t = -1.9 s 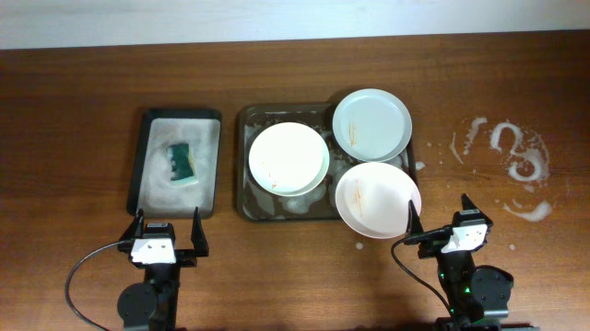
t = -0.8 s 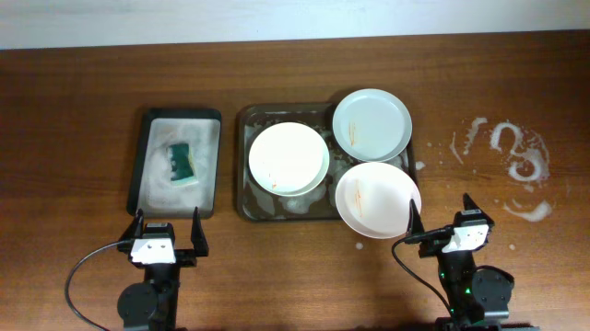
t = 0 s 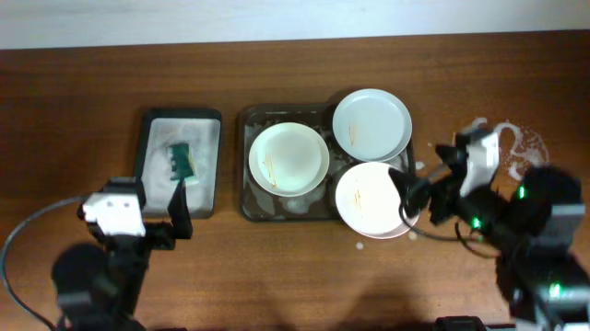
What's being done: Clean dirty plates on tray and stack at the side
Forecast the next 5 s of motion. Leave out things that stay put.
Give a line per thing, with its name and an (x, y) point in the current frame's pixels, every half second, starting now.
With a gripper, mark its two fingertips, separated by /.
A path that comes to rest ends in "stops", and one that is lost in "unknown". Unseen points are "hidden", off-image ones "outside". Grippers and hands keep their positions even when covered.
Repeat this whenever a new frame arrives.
green and yellow sponge: (183, 164) (183, 164) (183, 164) (183, 164) (183, 164) (184, 163) (189, 161) (239, 120) (267, 151) (267, 147) (265, 145)
robot's left gripper: (119, 178)/(179, 179) (151, 148)/(199, 147) (152, 141)/(195, 140) (157, 146)/(197, 144) (159, 150)/(191, 147) (173, 167)/(187, 164) (184, 164)/(184, 164) (234, 119)/(234, 119) (269, 149)/(269, 149) (268, 143)/(268, 143) (257, 131)/(257, 131)
robot's right gripper: (391, 170)/(434, 149) (305, 147)/(337, 137) (319, 154)/(334, 155) (312, 155)/(321, 156) (318, 159)/(318, 159) stops

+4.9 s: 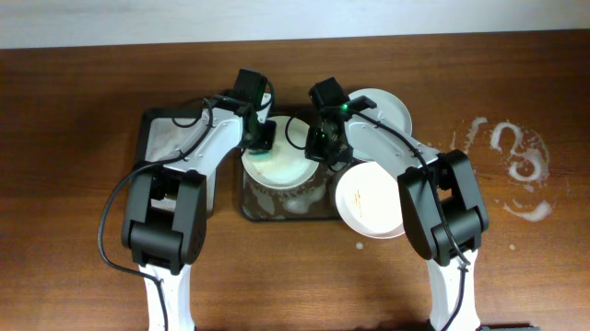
green and yellow sponge: (261, 143) (280, 154) (266, 138) (285, 148) (292, 149) (275, 140) (252, 131) (260, 132) (257, 133) stops
cream plate: (280, 153) (280, 153) (281, 151) (281, 152) (280, 153) (279, 153) (279, 153) (309, 143) (335, 126) (346, 155) (358, 199)
robot's left gripper: (262, 144)/(262, 144) (273, 169)/(273, 169) (268, 135)/(268, 135) (285, 161)/(285, 161) (295, 145)/(295, 145) (270, 148)/(270, 148) (257, 125)/(257, 125) (263, 127)/(263, 127) (254, 126)/(254, 126) (255, 131)/(255, 131) (255, 131)/(255, 131)
robot's right gripper: (318, 158)/(318, 159) (317, 159)/(318, 159) (318, 158)/(318, 158) (317, 159)/(317, 159) (318, 158)/(318, 158) (317, 158)/(318, 158) (317, 158)/(317, 159) (342, 128)/(342, 128) (379, 125)/(379, 124) (370, 116)/(370, 116) (357, 117)/(357, 117)

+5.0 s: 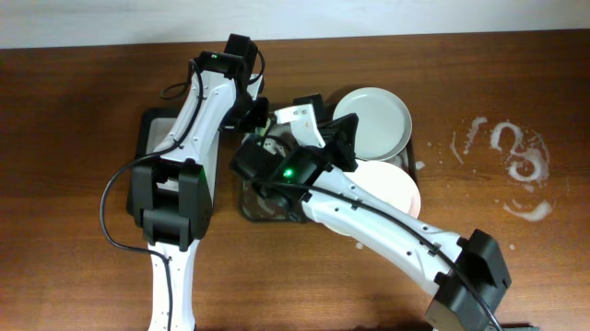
cream plate: (358, 199) (351, 191) (346, 187) (341, 166) (343, 134) (346, 122) (343, 125) (338, 128) (333, 131) (320, 139) (424, 131)
robot's right gripper: (357, 117)/(357, 117) (407, 161)/(440, 168) (376, 197)/(390, 202) (383, 182)/(383, 182) (382, 151)/(383, 151) (374, 126)/(374, 126) (374, 126)/(374, 126) (373, 126)/(373, 126) (360, 130)/(360, 130) (359, 146)/(359, 146) (496, 129)/(496, 129)

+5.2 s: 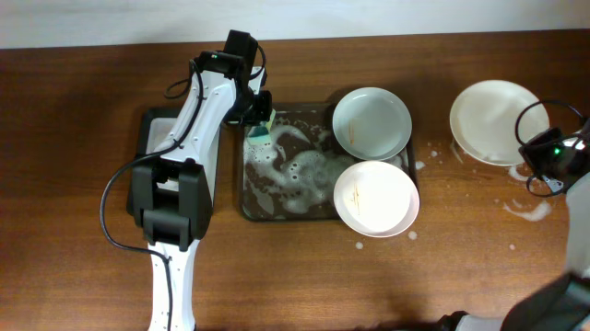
green and yellow sponge: (260, 127) (260, 128) (260, 129) (260, 131) (262, 131) (262, 131) (256, 134) (252, 113) (252, 113) (261, 122) (285, 158)
cream plate: (499, 122) (505, 137) (511, 148) (515, 157) stops
pale pink plate: (377, 200) (377, 200) (377, 200) (377, 200) (377, 200) (359, 195) (322, 183) (309, 172) (301, 174) stops
robot's left gripper: (261, 123)/(261, 123) (261, 122)/(261, 122) (260, 123)/(260, 123) (260, 127)/(260, 127) (262, 127)/(262, 127) (262, 127)/(262, 127) (261, 128)/(261, 128) (251, 109)/(251, 109) (251, 107)/(251, 107) (258, 111)/(258, 111) (290, 158)/(290, 158)
robot's right gripper: (532, 153)/(532, 153) (544, 174)/(552, 191) (504, 121)/(525, 142) (416, 197)/(432, 201) (412, 204)/(420, 206) (395, 200)/(396, 200) (355, 189)/(356, 189) (346, 177)/(347, 177) (334, 179)/(343, 180) (338, 174)/(338, 175) (337, 175)/(338, 175)

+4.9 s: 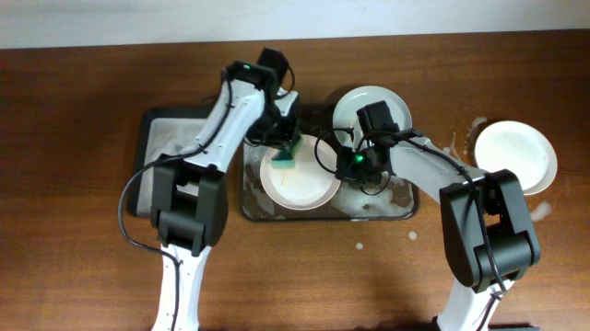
green and yellow sponge: (286, 152) (280, 185) (293, 147) (298, 167) (295, 158) (297, 167) (287, 169) (293, 174) (296, 162) (290, 157) (289, 168)
robot's left gripper: (287, 148)/(287, 148) (280, 185)/(280, 185) (293, 144)/(293, 144) (294, 176)/(294, 176) (302, 147)/(302, 147) (290, 183)/(290, 183) (289, 149)/(289, 149) (294, 184)/(294, 184) (304, 151)/(304, 151) (284, 165)/(284, 165) (300, 145)/(300, 145)

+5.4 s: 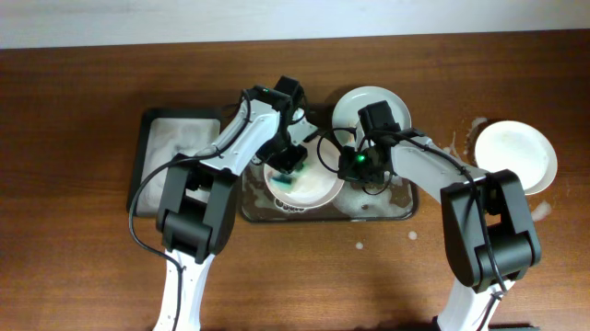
green and yellow sponge: (288, 177) (296, 148) (294, 179) (283, 171) (286, 125) (279, 122) (273, 128) stops
pale pink plate: (304, 170) (306, 165) (302, 172) (302, 173) (308, 172) (364, 145) (391, 146) stops
robot's left gripper: (292, 174)/(292, 174) (298, 146)/(298, 146) (297, 177)/(297, 177) (285, 153)/(285, 153) (293, 117)/(293, 117) (272, 110)/(272, 110) (273, 123)/(273, 123) stops
robot's right gripper: (341, 175)/(341, 175) (341, 175)/(342, 175) (339, 176)/(339, 176) (341, 175)/(341, 175) (346, 177)/(346, 177) (438, 138)/(438, 139) (408, 147)/(408, 147) (411, 145)/(411, 145) (414, 141)/(414, 141) stops

